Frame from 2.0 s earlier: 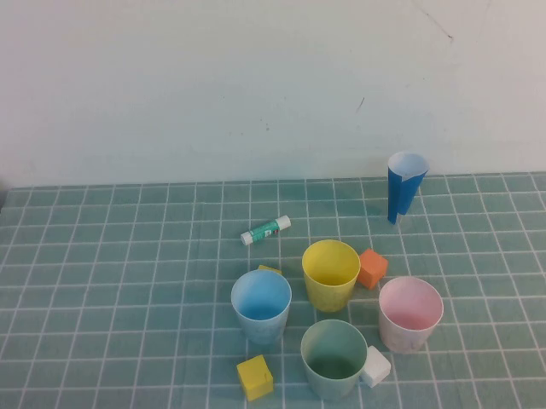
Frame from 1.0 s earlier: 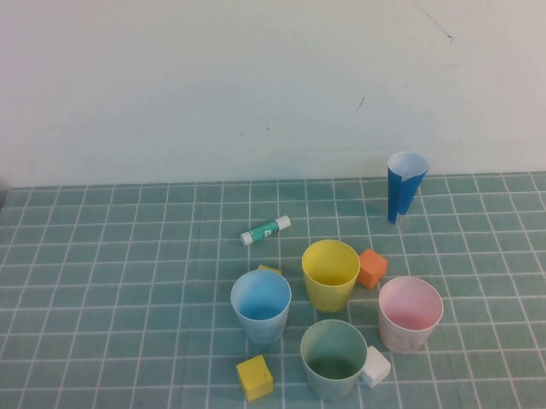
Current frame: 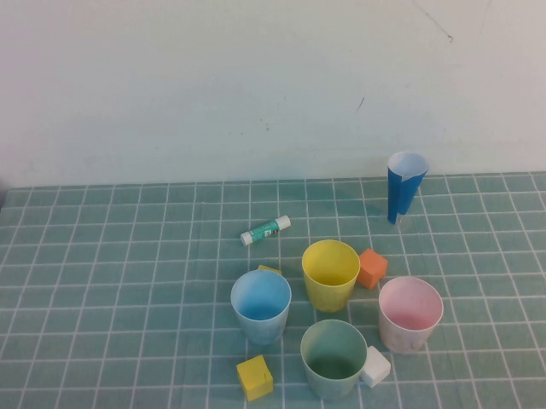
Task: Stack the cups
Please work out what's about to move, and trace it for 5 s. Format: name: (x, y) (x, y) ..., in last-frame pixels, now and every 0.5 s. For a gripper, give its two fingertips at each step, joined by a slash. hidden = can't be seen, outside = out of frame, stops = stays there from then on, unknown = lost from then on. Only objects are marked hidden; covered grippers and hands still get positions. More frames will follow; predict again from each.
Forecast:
light blue cup: (261, 307) (261, 307) (261, 307) (261, 307) (261, 307) (261, 307) (261, 307) (257, 296) (251, 282) (250, 262) (325, 313)
robot's left gripper: outside outside outside outside (31, 237)/(31, 237) (145, 266)/(145, 266) (213, 270)/(222, 274) (222, 277)/(254, 287) (235, 298)/(238, 299) (226, 248)/(227, 248) (310, 287)/(310, 287)

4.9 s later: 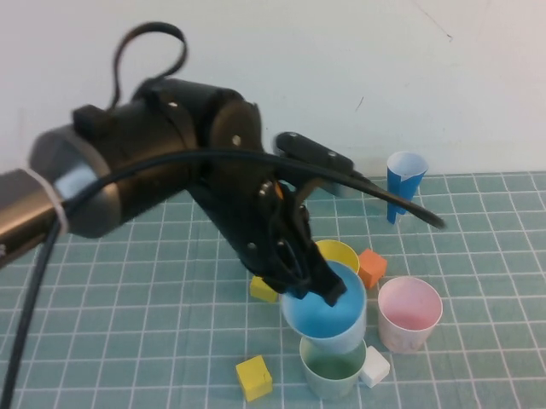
light blue cup: (324, 308) (328, 334) (335, 350) stops
robot's left gripper: (297, 285)/(297, 285) (306, 311)/(307, 311) (304, 303)/(319, 313) (307, 220)/(309, 221) (206, 287)/(207, 287) (172, 353)/(173, 353) (175, 343)/(175, 343) (171, 357)/(172, 357) (170, 361)/(170, 361) (170, 362)/(170, 362) (163, 380)/(163, 380)
robot's right gripper: outside outside outside outside outside outside outside outside (476, 222)/(476, 222) (387, 229)/(393, 221) (347, 248)/(366, 230)

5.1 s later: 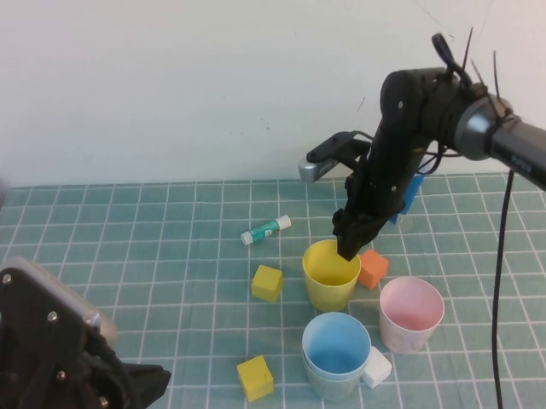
yellow cup: (331, 275) (336, 228) (340, 181) (346, 304) (343, 319) (336, 343) stops
pink cup: (409, 314) (409, 314) (409, 314) (409, 314) (409, 314) (409, 314) (409, 314) (409, 314) (414, 322) (441, 239) (363, 305)
robot's right gripper: (345, 254)/(364, 236) (346, 256)/(348, 254) (354, 163)/(355, 162) (357, 278)/(358, 277) (354, 292)/(355, 291) (367, 295)/(375, 285) (447, 289)/(462, 277) (423, 288)/(446, 274) (431, 310)/(433, 309) (458, 226)/(459, 225) (378, 284)/(379, 283)

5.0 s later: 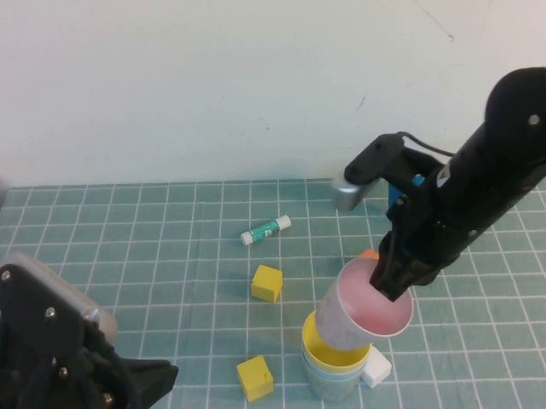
pink cup: (363, 304) (351, 311) (340, 336) stops
robot's left gripper: (170, 375)/(170, 375) (173, 376)/(173, 376) (168, 382)/(168, 382) (167, 384)/(167, 384) (167, 385)/(167, 385) (167, 385)/(167, 385) (167, 385)/(167, 385) (167, 385)/(167, 385) (167, 385)/(167, 385) (166, 386)/(166, 386) (45, 406)/(45, 406)
robot's right gripper: (381, 283)/(381, 282) (366, 293)/(367, 292) (358, 266)/(370, 250) outside outside outside outside outside outside stops

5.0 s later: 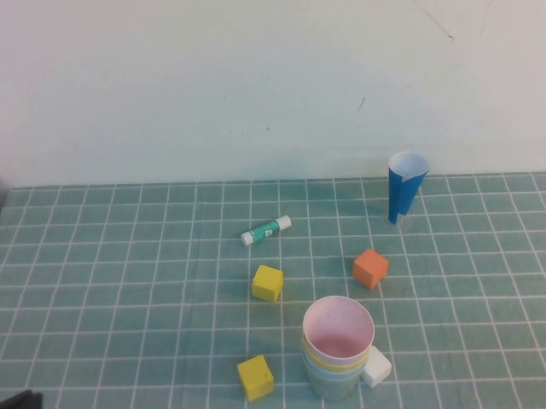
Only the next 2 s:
robot's left gripper: (34, 406)/(34, 406) outside stops

